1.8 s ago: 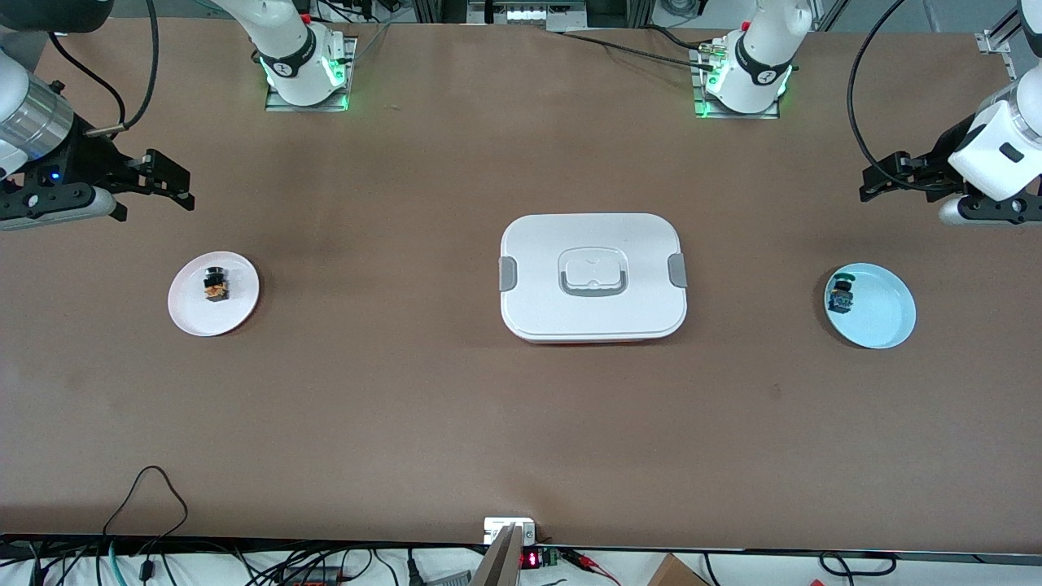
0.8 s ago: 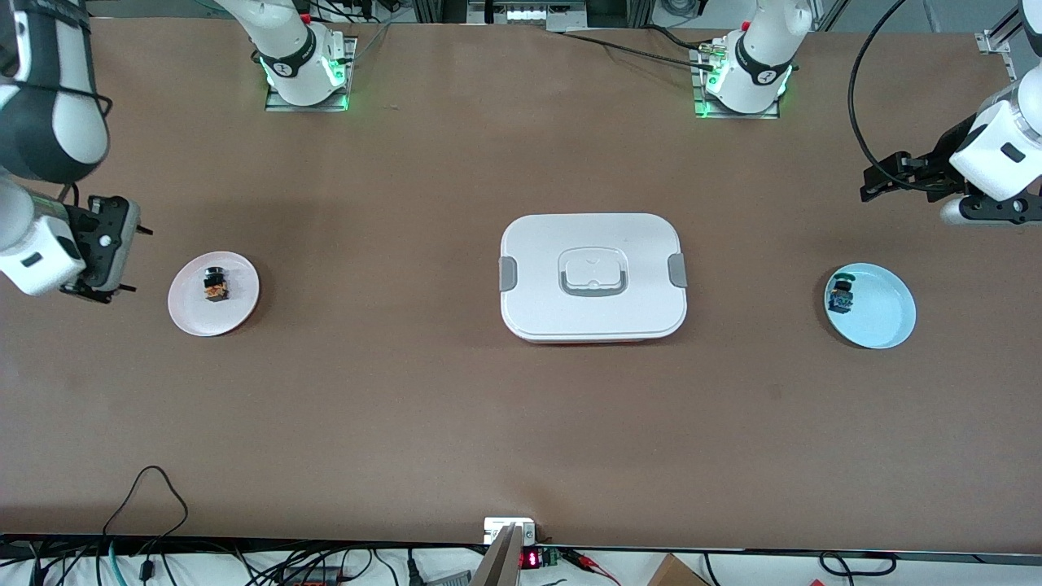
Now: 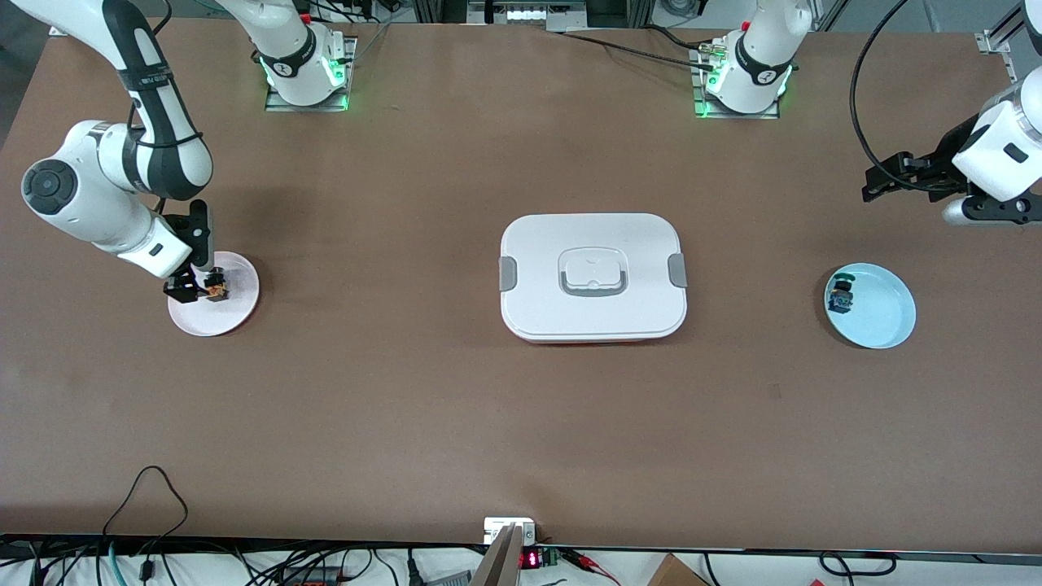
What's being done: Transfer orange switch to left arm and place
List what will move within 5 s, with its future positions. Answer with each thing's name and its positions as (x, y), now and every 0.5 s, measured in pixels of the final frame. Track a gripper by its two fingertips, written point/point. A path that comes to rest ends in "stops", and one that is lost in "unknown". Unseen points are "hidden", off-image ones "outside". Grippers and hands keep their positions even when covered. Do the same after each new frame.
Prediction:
orange and black switch: (215, 285) (215, 285) (215, 285) (215, 285) (215, 285) (215, 286) (217, 290) (232, 296) (282, 288) (355, 262) (445, 224)
robot's left gripper: (867, 196)/(927, 196) (867, 196)/(927, 196) (866, 196)/(927, 196) (866, 196)/(927, 196) (867, 196)/(927, 196) (867, 196)/(928, 196) (867, 195)/(928, 196) (868, 197)/(928, 197) (866, 197)/(925, 197) (840, 207)/(893, 208) (756, 189)/(784, 197)
robot's right gripper: (202, 293)/(201, 252) (211, 299)/(206, 260) (218, 302)/(210, 264) (219, 303)/(211, 266) (217, 302)/(209, 265) (218, 301)/(212, 269) (217, 300)/(212, 272) (232, 307)/(226, 279) (285, 306)/(278, 275) (352, 284)/(348, 246) (446, 249)/(444, 202)

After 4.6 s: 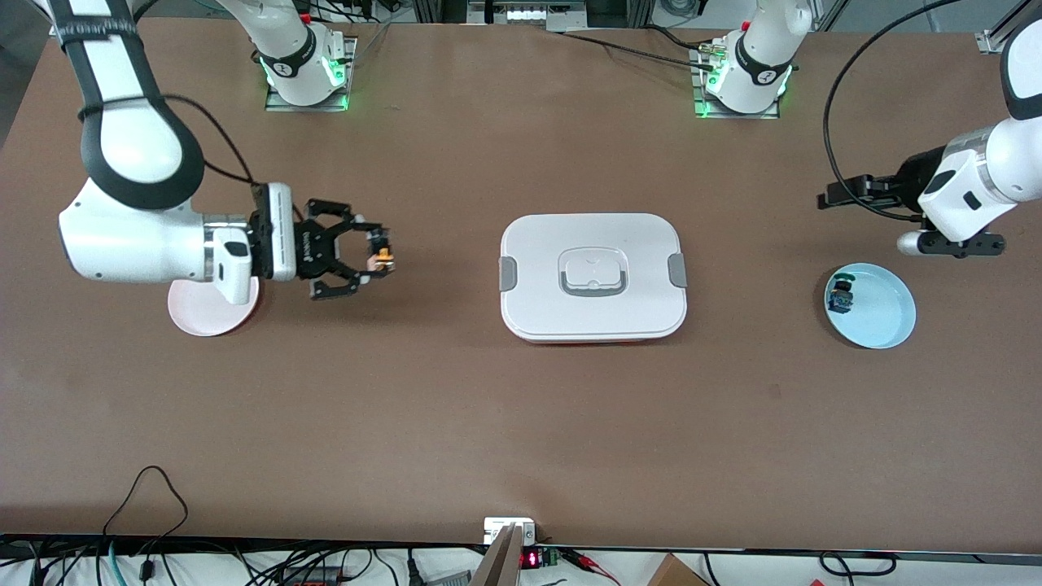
orange and black switch: (379, 251) (472, 213) (545, 199) (574, 196) (578, 200) (582, 204) (583, 206) (587, 211) (623, 228) (679, 251) (748, 263)
robot's left gripper: (823, 203)/(872, 205) (736, 196)/(752, 204) (654, 181)/(651, 199) (605, 178)/(602, 195) (586, 189)/(585, 203) (578, 199)/(578, 209) (576, 201)/(576, 208) (577, 201)/(577, 209) (606, 222)/(609, 229) (665, 245)/(676, 254) (738, 257)/(756, 267)
robot's right gripper: (380, 273)/(376, 232) (475, 239)/(475, 190) (556, 220)/(561, 169) (578, 227)/(582, 177) (582, 230)/(586, 181) (582, 231)/(587, 182) (582, 231)/(587, 183) (570, 246)/(579, 182) (513, 264)/(519, 193) (400, 262)/(395, 191) (298, 244)/(293, 170)

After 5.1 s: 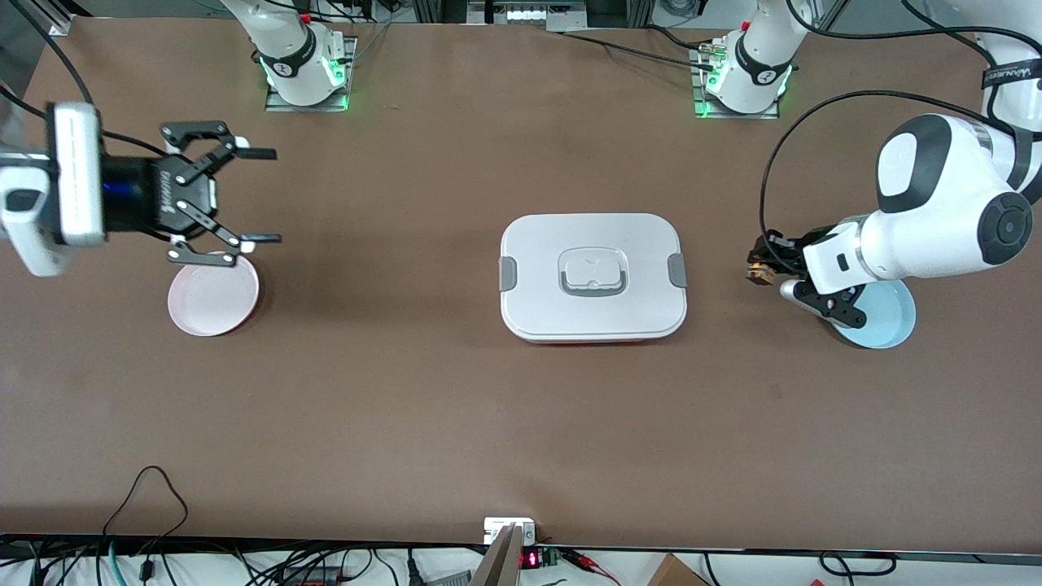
orange and black switch: (760, 265) (812, 276) (865, 298) (893, 307) (884, 311) stops
robot's left gripper: (752, 257)/(771, 267) (815, 266)/(834, 279) (879, 280)/(890, 298) (897, 302)/(901, 322) (886, 304)/(888, 323) (882, 298)/(884, 337) (903, 278)/(909, 324) (910, 260)/(934, 305) (876, 251)/(918, 284) (857, 216)/(915, 233) (887, 234)/(949, 238)
robot's right gripper: (281, 235)/(278, 159) (201, 206)/(228, 139) (131, 197)/(190, 162) (87, 240)/(154, 217) (102, 229)/(165, 218) (104, 227)/(168, 217) (101, 216)/(165, 206) (102, 214)/(166, 204) (95, 214)/(161, 203) (76, 215)/(144, 205) (84, 220)/(152, 209)

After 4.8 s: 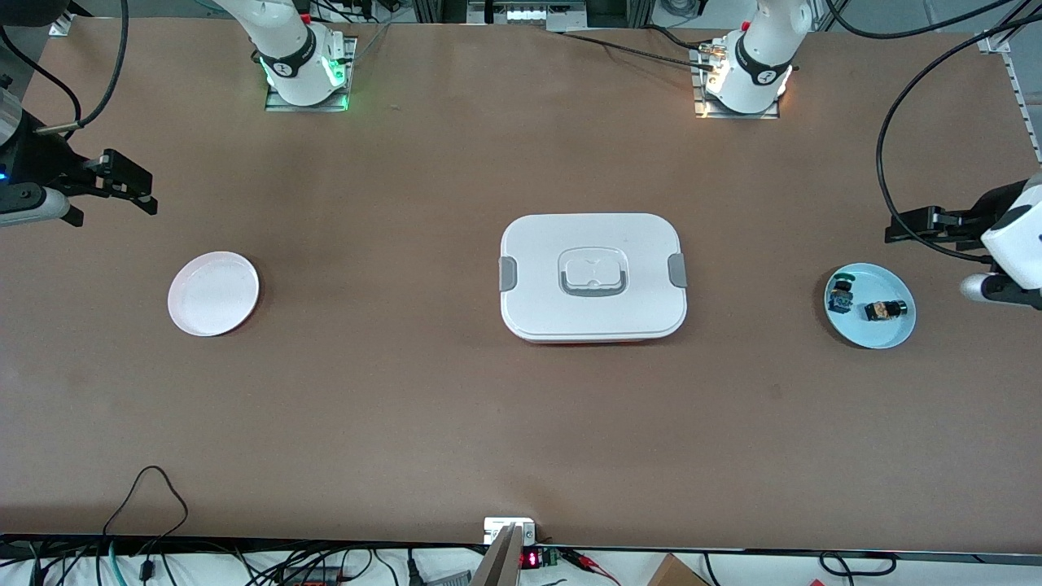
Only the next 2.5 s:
robot's left gripper: (888, 233)/(953, 242) (901, 242)/(962, 244) (861, 229)/(920, 229) (875, 224)/(935, 222) stops

